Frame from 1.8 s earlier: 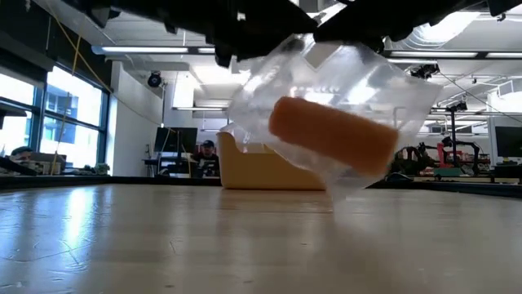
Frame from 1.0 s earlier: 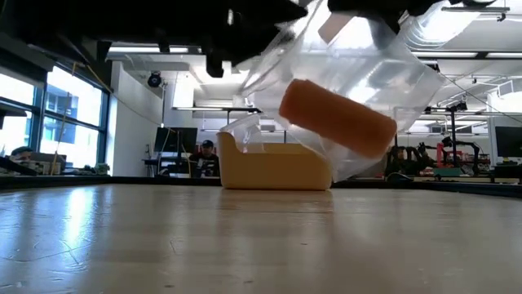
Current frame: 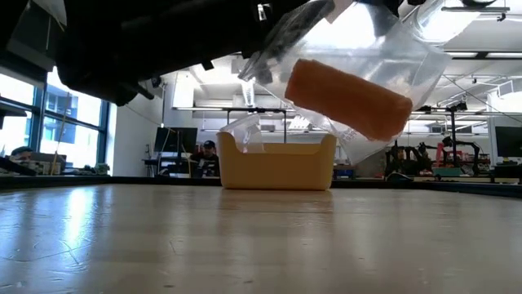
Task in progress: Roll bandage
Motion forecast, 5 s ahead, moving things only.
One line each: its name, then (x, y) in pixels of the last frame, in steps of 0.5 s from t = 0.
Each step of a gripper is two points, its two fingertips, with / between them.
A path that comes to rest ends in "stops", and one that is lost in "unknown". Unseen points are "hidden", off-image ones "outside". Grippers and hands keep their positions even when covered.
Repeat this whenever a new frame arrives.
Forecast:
clear bag with orange bandage roll: (348, 81) (347, 95) (342, 123) (341, 135) (343, 135) (344, 134) (343, 135) (342, 120) (340, 115) (347, 116) (362, 113)
robot's left gripper: (331, 3)/outside (326, 7)/(326, 6) (333, 60)/(333, 60) (344, 59)/(345, 59) (346, 55)/(346, 55) (347, 53)/(347, 53) (347, 53)/(347, 53) (345, 24)/(353, 12) (363, 18)/(372, 10) (358, 32)/(360, 30) (316, 58)/(318, 57)
robot's right gripper: outside (338, 1)/(338, 1) (378, 41)/(371, 51) (369, 35)/(367, 37) (354, 49)/(352, 52) (372, 19)/(357, 33) (363, 37)/(360, 39) (368, 17)/(368, 17) (363, 18)/(363, 18) (372, 20)/(372, 20) (380, 25)/(380, 25)

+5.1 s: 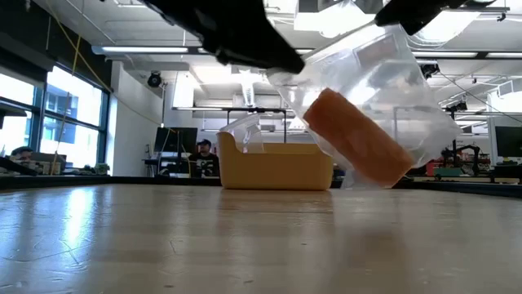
clear bag with orange bandage roll: (365, 113) (366, 105) (362, 109) (331, 115) (299, 122) (267, 132) (249, 146) (248, 152) stops
robot's left gripper: (302, 67)/(304, 66) (285, 76)/(290, 69) (317, 49)/(328, 38) (336, 59)/(337, 58) (322, 45)/(322, 45) (270, 103)/(270, 103) (227, 110)/(227, 110) (224, 122)/(234, 120) (186, 65)/(192, 59) (152, 32)/(152, 31) (140, 50)/(140, 50)
robot's right gripper: (379, 20)/(379, 20) (377, 13)/(377, 13) (377, 14)/(377, 14) (377, 15)/(377, 15) (432, 29)/(426, 36) (430, 5)/(424, 14) outside outside (492, 9)/(485, 16) outside outside

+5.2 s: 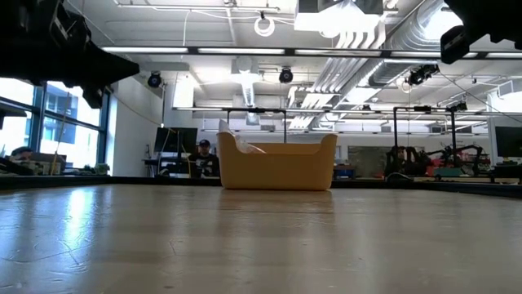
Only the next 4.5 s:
robot's left gripper: (140, 67)/(140, 67) (140, 80)/(140, 80) (140, 88)/(140, 88) (139, 85)/(139, 85) (137, 73)/(137, 73) (124, 61)/(124, 61) stops
robot's right gripper: outside (442, 15)/(442, 15) (434, 59)/(434, 59) stops

